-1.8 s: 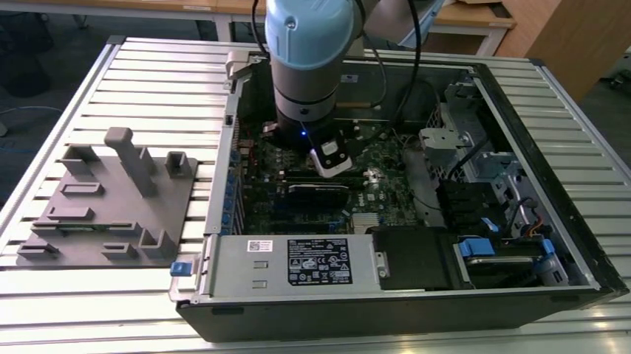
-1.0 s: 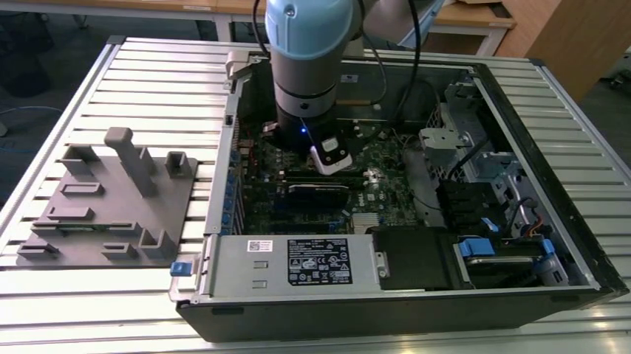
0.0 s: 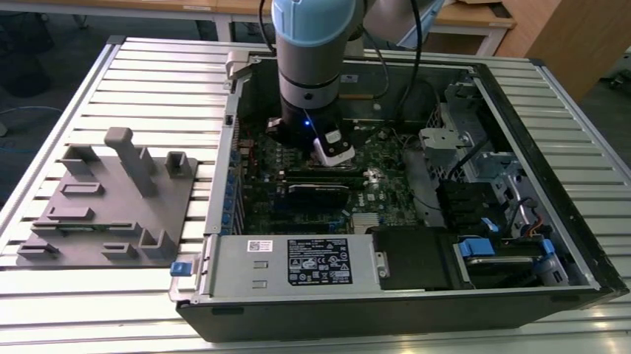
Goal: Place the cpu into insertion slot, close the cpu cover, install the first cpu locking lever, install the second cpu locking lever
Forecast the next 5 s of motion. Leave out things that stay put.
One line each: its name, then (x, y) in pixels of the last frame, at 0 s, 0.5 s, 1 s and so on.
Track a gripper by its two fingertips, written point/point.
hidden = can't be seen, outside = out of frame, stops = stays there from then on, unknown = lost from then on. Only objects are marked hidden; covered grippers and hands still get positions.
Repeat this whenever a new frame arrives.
gripper: (308, 162)/(308, 162) (312, 161)/(312, 161) (319, 160)/(319, 160) (326, 159)/(326, 159) (331, 158)/(331, 158) (333, 159)/(333, 159) (333, 159)/(333, 159) stops

